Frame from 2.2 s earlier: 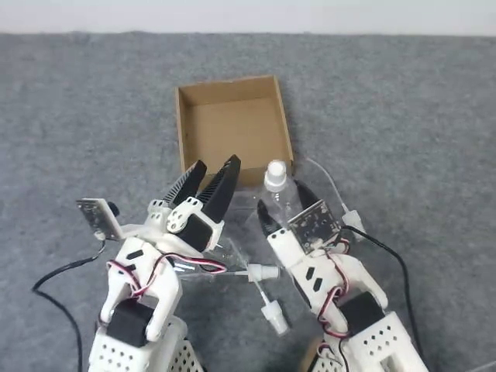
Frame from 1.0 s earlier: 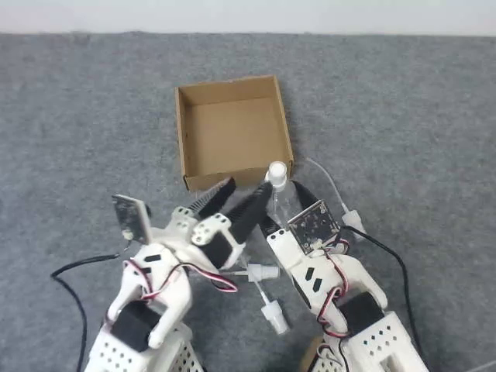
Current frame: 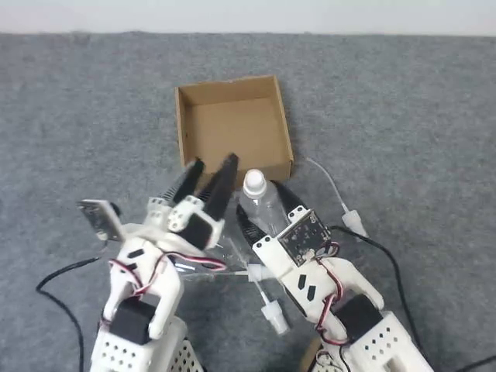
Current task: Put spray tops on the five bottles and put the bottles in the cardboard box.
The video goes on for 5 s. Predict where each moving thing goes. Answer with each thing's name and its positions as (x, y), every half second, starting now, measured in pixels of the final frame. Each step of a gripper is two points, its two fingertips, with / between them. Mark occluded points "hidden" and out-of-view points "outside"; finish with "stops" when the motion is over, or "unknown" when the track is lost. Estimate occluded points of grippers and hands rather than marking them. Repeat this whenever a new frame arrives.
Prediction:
clear bottle with white spray top: (265, 206) (271, 205) (276, 203) (282, 202) (282, 202) (285, 201) (292, 198) (287, 172) (279, 140) (265, 119) (260, 124)
left gripper: (199, 159)/(234, 154) (188, 156)/(224, 151) (176, 154)/(214, 148) (165, 151)/(204, 144) (131, 158)/(161, 148) (112, 165)/(132, 156) (116, 172)/(123, 170) (117, 174)/(122, 173) stops
right gripper: (238, 205)/(273, 181) (244, 202)/(280, 179) (250, 198)/(288, 177) (257, 195)/(295, 176) (257, 197)/(295, 177) (260, 196)/(298, 177) (267, 191)/(306, 174) (262, 168)/(301, 151) (254, 140)/(293, 123) (245, 125)/(282, 109) (243, 133)/(278, 117)

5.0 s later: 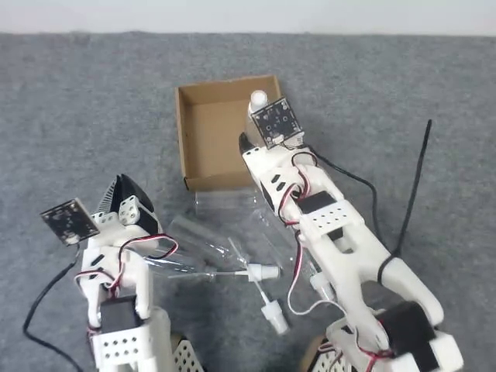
clear bottle with white spray top: (260, 124) (263, 117) (266, 121) (286, 126) (289, 121) (273, 114) (256, 106) (239, 99) (236, 97) (232, 95) (229, 93)
open cardboard box: (234, 133) (235, 133) (236, 135) (259, 143) stops
clear uncapped bottle: (236, 202) (236, 202) (236, 203) (239, 208) stops
right gripper: (243, 133)/(278, 117) (247, 129)/(282, 115) (251, 130)/(285, 116) (272, 142)/(306, 130) (274, 139)/(309, 127) (257, 133)/(292, 120) (240, 127)/(274, 114) (223, 122)/(257, 107) (218, 114)/(252, 100) (214, 106)/(248, 93) (210, 100)/(246, 88)

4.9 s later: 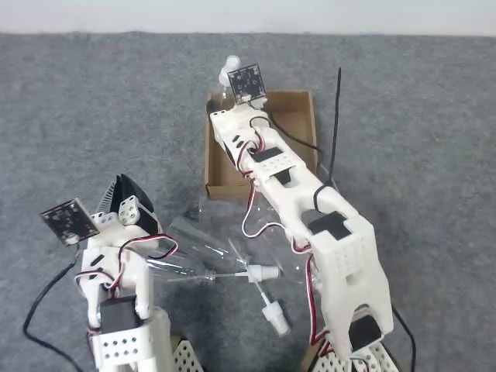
right gripper: (210, 100)/(245, 88) (208, 99)/(246, 87) (218, 124)/(255, 107) (220, 122)/(257, 106) (227, 119)/(264, 106) (236, 126)/(273, 113) (243, 139)/(280, 124) (251, 155)/(287, 137) (257, 173)/(292, 156) (264, 192)/(298, 174) (258, 218)/(290, 198)

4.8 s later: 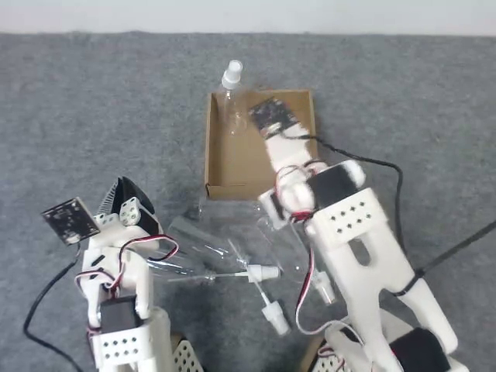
clear uncapped bottle: (283, 247) (283, 247) (283, 247) (282, 248) (280, 250) (277, 252) (278, 253) (286, 263) (286, 253) (286, 244) (288, 237)
right gripper: (268, 203)/(301, 184) (253, 232)/(283, 210) (255, 242)/(284, 220) (257, 250)/(285, 228) (258, 250)/(284, 228) (259, 250)/(284, 229) (260, 245)/(283, 225) (264, 239)/(288, 221) (281, 229)/(306, 224) (298, 218)/(324, 227) (311, 212)/(336, 231)

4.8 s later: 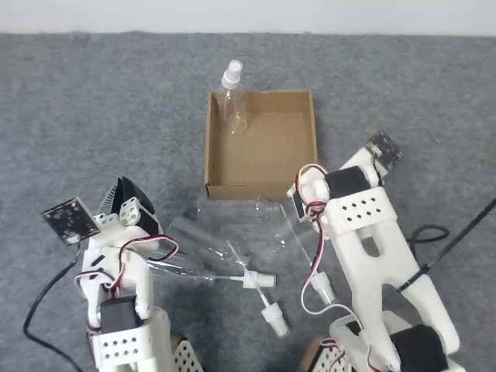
clear uncapped bottle: (286, 239) (290, 235) (294, 232) (298, 230) (302, 227) (305, 226) stops
right gripper: (308, 212)/(335, 229) (315, 214)/(338, 235) (319, 214)/(340, 237) (319, 212)/(341, 233) (318, 209)/(342, 229) (322, 206)/(350, 218) (329, 202)/(362, 202) (321, 209)/(349, 200) (308, 219)/(331, 201) (295, 228)/(312, 201) (297, 236)/(305, 204)

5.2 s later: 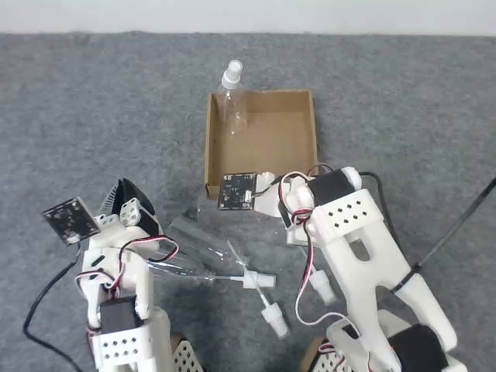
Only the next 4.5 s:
right gripper: (299, 239)/(303, 205) (298, 241)/(300, 207) (298, 242)/(298, 208) (296, 241)/(299, 208) (293, 239)/(302, 207) (293, 237)/(303, 208) (297, 237)/(301, 209) (299, 236)/(301, 211) (297, 234)/(303, 209) (294, 229)/(305, 205)

